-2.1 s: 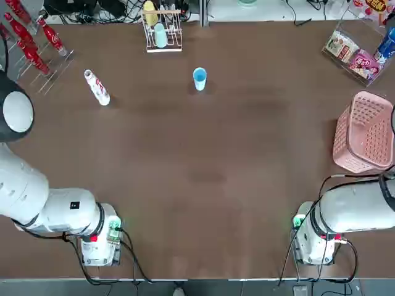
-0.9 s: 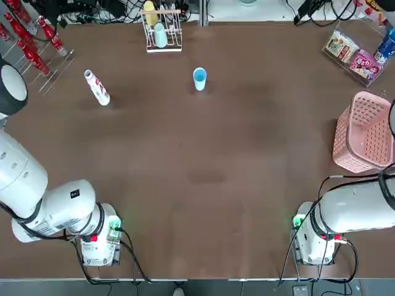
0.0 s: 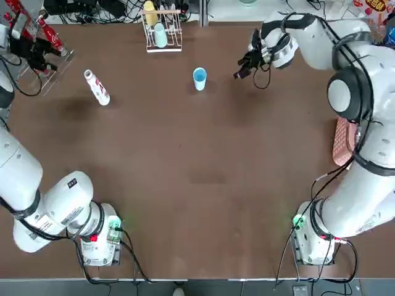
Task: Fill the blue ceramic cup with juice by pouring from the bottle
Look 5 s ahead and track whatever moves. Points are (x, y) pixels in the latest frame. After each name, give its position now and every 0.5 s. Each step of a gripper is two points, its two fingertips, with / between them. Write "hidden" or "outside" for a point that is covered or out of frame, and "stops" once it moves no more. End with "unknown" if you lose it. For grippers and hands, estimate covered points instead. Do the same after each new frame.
white and pink juice bottle: (97, 88) (97, 88) (97, 88) (97, 88) (97, 88) (97, 88) (98, 89) (98, 89) (99, 86) (106, 75) (121, 64)
left gripper: (56, 69)/(61, 54) (70, 86)/(75, 70) (80, 94)/(82, 76) (88, 99)/(89, 80) (94, 98)/(94, 79) (99, 102)/(99, 83) (101, 101)/(103, 84) (102, 100)/(106, 85) (104, 95)/(107, 84) (109, 83)/(113, 73) (124, 73)/(127, 62)
right gripper: (235, 77)/(238, 63) (221, 80)/(223, 63) (215, 80)/(218, 63) (210, 81)/(214, 64) (207, 83)/(211, 67) (204, 89)/(209, 72) (203, 91)/(206, 75) (201, 93)/(203, 76) (200, 94)/(202, 78) (198, 94)/(201, 82) (198, 94)/(200, 83)

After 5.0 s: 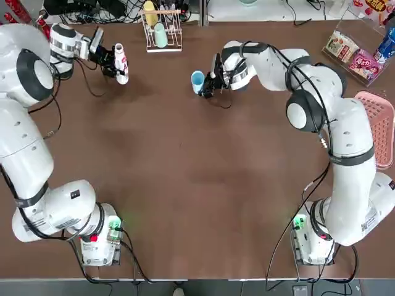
white and pink juice bottle: (121, 64) (140, 51) (154, 51) (168, 51) (174, 53) (176, 61) (177, 65) (176, 67) (176, 68) stops
left gripper: (124, 73)/(127, 62) (144, 61)/(146, 49) (158, 61)/(158, 49) (171, 60)/(170, 49) (177, 62)/(175, 51) (178, 70)/(175, 58) (177, 74)/(174, 62) (177, 76)/(174, 63) (176, 78)/(174, 64) (175, 79)/(174, 65) (174, 81)/(173, 67)

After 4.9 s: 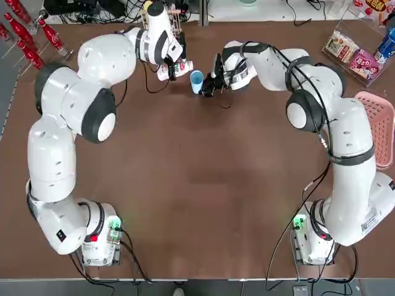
white and pink juice bottle: (175, 70) (176, 73) (176, 74) (176, 73) (176, 73) (176, 73) (177, 72) (177, 69) (167, 59) (148, 49) (126, 48)
left gripper: (174, 80)/(173, 66) (174, 83)/(174, 68) (174, 84)/(174, 69) (174, 84)/(174, 69) (174, 84)/(174, 68) (175, 84)/(174, 68) (177, 83)/(175, 68) (178, 79)/(174, 65) (169, 69)/(166, 56) (150, 59)/(149, 46) (129, 59)/(129, 46)
right gripper: (198, 94)/(199, 83) (198, 94)/(199, 83) (198, 94)/(199, 83) (198, 94)/(199, 83) (198, 94)/(199, 83) (199, 94)/(200, 83) (199, 94)/(200, 83) (199, 94)/(200, 83) (199, 94)/(200, 81) (199, 95)/(201, 79) (202, 92)/(205, 75)

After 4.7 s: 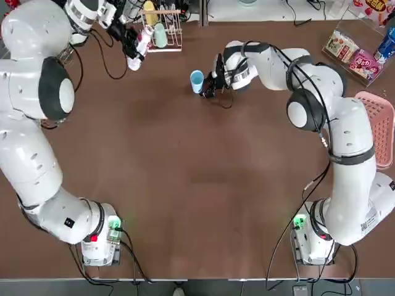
white and pink juice bottle: (140, 48) (116, 48) (99, 53) (98, 66) (98, 77) (99, 82) (100, 83) (101, 82) stops
left gripper: (143, 59)/(142, 46) (119, 59)/(120, 46) (104, 63)/(106, 51) (102, 75)/(106, 64) (104, 85)/(107, 74) (104, 90)/(106, 78) (105, 90)/(106, 79) (107, 90)/(108, 77) (103, 91)/(103, 74) (99, 93)/(96, 71) (91, 82)/(91, 61)
right gripper: (199, 95)/(202, 78) (203, 90)/(206, 74) (213, 78)/(217, 62) (231, 60)/(235, 44) (247, 44)/(250, 33) (268, 24)/(269, 17) (291, 8)/(291, 3) outside outside (323, 14)/(324, 9) (324, 13)/(325, 8)

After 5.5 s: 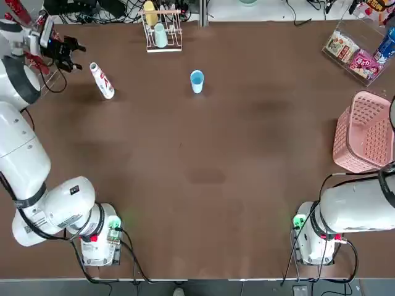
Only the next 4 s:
left gripper: (82, 68)/(86, 49) (90, 45)/(94, 30) (100, 30)/(102, 21) (106, 26)/(108, 20) outside outside outside outside outside
right gripper: (326, 13)/(327, 8) (327, 11)/(327, 6) (328, 8)/(328, 3) (329, 4)/(330, 1) outside outside outside outside outside

